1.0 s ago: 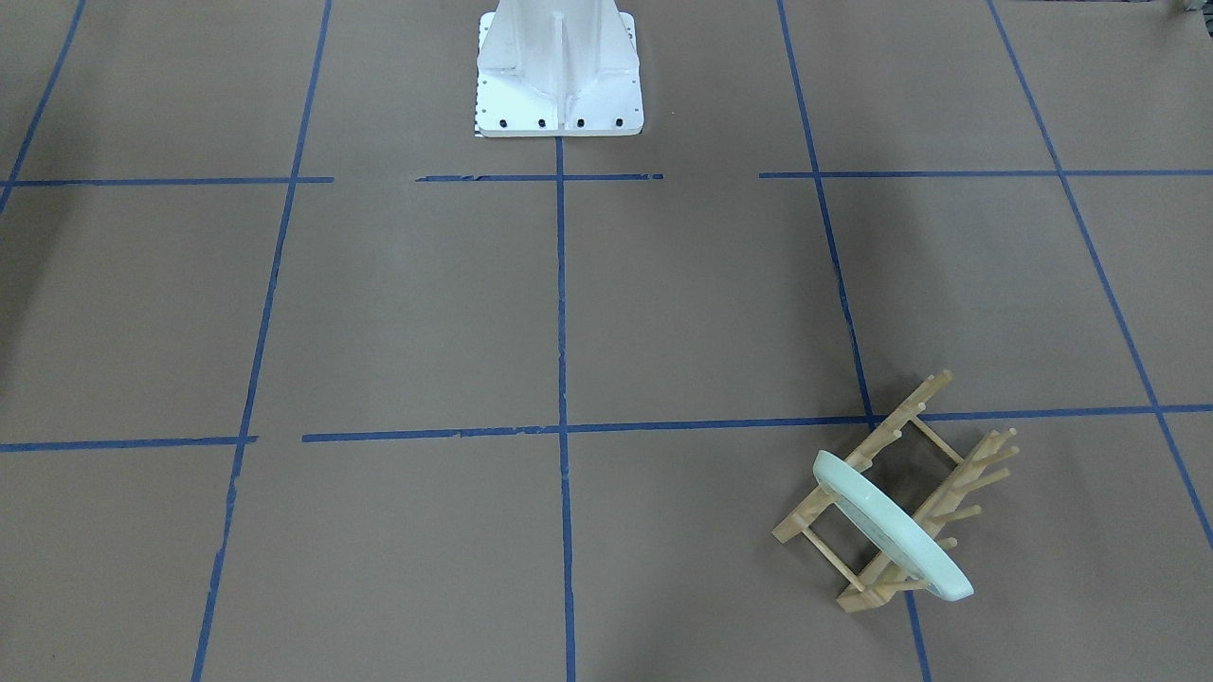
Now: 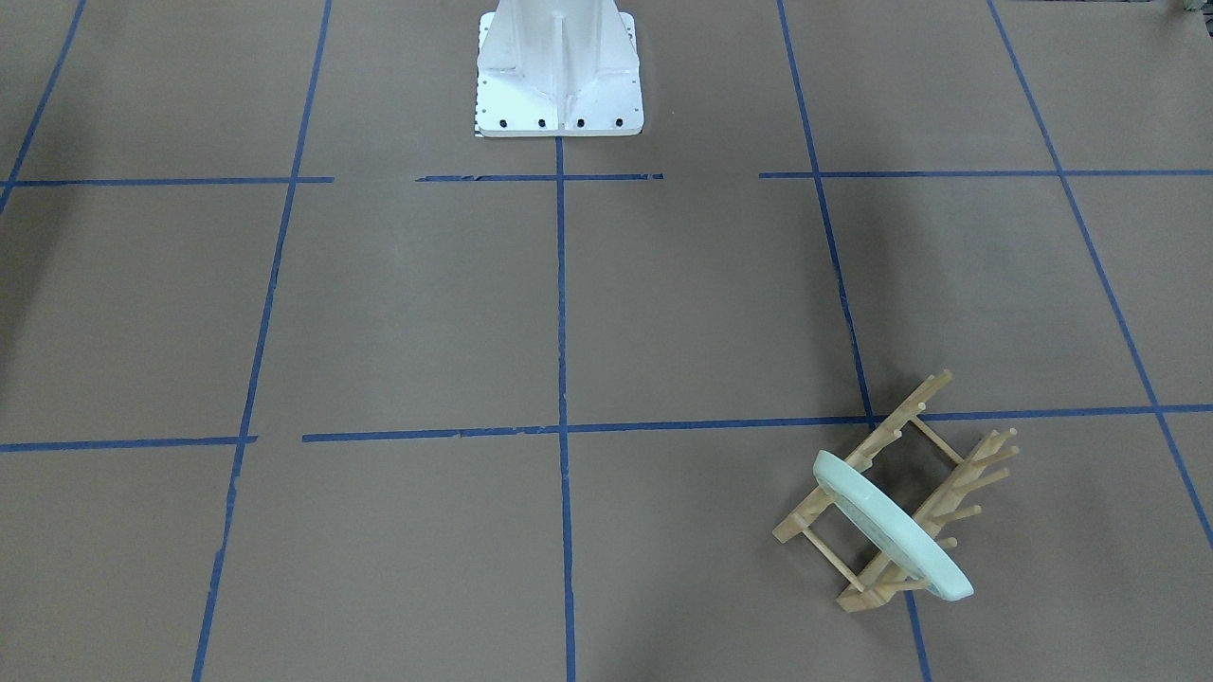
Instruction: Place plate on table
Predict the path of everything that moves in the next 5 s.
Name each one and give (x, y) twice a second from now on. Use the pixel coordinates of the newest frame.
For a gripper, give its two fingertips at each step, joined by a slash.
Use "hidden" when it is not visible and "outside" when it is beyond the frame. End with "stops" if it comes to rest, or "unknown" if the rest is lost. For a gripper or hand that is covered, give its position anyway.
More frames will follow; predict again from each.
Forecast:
pale green plate: (893, 525) (893, 525) (893, 525) (893, 525) (893, 525) (893, 525) (893, 525) (887, 503) (878, 477) (815, 405) (752, 333)
robot's left gripper: outside outside/(1211, 297) (1056, 417)/(1020, 426) (988, 485)/(974, 508) (947, 509)/(937, 528) (913, 521)/(904, 537) (894, 530)/(891, 534) (879, 506)/(878, 507) (877, 448)/(876, 447) (733, 357)/(731, 357) (670, 313)/(667, 315)

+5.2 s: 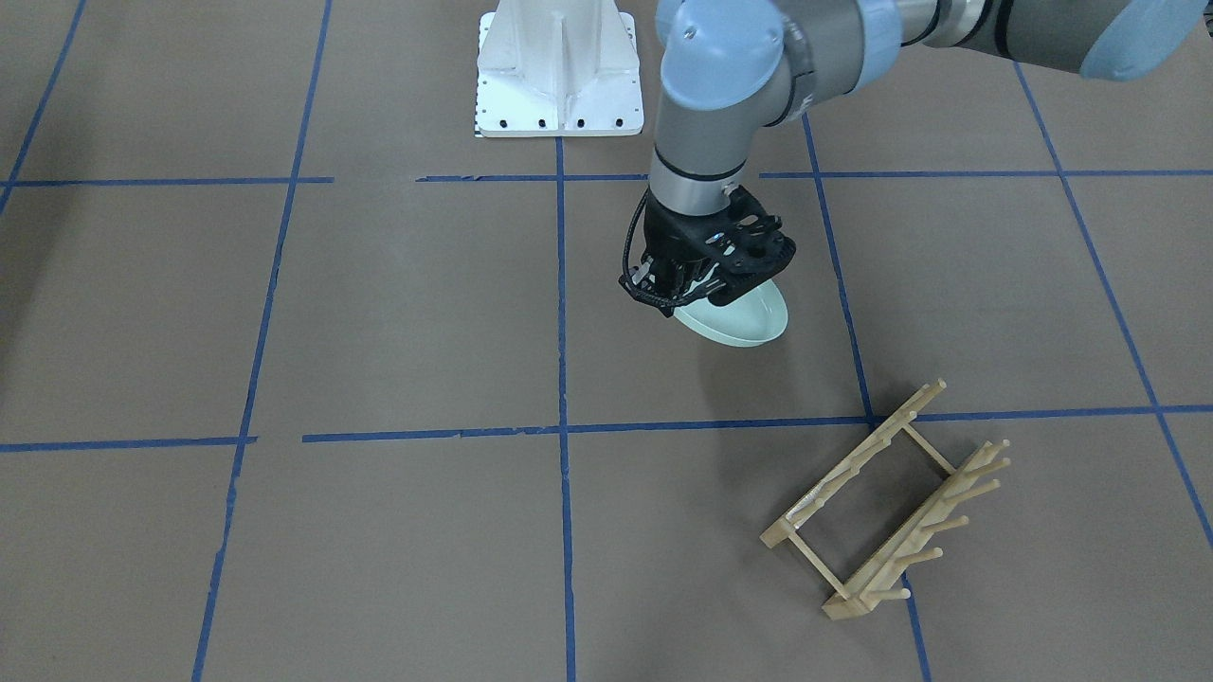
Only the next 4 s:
robot's left gripper: (665, 312)/(663, 313) (665, 300)/(662, 303) (763, 304)/(710, 322) (1115, 344)/(1025, 354) outside outside outside outside outside

